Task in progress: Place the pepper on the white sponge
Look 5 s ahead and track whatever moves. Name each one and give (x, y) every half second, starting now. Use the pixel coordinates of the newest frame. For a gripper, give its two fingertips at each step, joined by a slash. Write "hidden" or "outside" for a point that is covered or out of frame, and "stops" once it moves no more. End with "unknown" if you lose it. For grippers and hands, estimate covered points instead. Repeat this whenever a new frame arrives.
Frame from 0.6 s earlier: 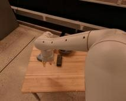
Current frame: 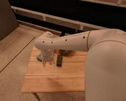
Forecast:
robot's right gripper: (43, 67)/(56, 65) (43, 67)/(56, 65) (43, 67)/(56, 65) (43, 66)/(55, 65) (43, 61)/(54, 59) (45, 59)/(55, 58) (46, 56)/(57, 55) (47, 54)/(57, 54) (46, 56)/(56, 55) (46, 57)/(55, 56) (50, 58)/(51, 58)

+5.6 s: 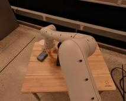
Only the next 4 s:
red chili pepper: (50, 54) (48, 54) (45, 54) (41, 53) (40, 54) (40, 54) (41, 54) (41, 54) hidden
robot's right gripper: (49, 53)/(50, 53) (46, 53)/(47, 53) (44, 53)/(44, 53) (40, 54)/(41, 53) (40, 54)/(40, 54) (40, 55)/(42, 55) (37, 57)/(46, 54) (37, 57)/(46, 54) (37, 56)/(46, 53)

